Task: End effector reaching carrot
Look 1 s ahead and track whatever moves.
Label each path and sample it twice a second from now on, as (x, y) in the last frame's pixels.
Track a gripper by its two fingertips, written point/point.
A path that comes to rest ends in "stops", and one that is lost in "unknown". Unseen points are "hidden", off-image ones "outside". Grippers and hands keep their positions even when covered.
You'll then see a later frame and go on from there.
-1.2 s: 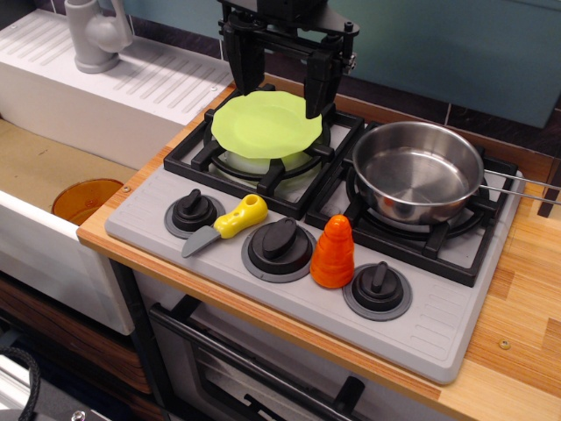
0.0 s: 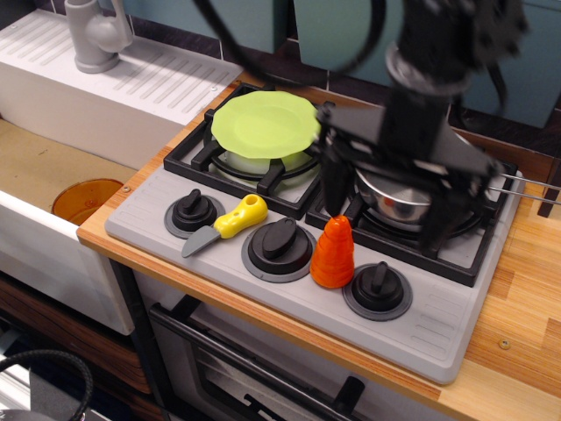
black robot gripper: (333, 215)/(429, 247) (313, 211)/(400, 246) (302, 191)/(383, 226)

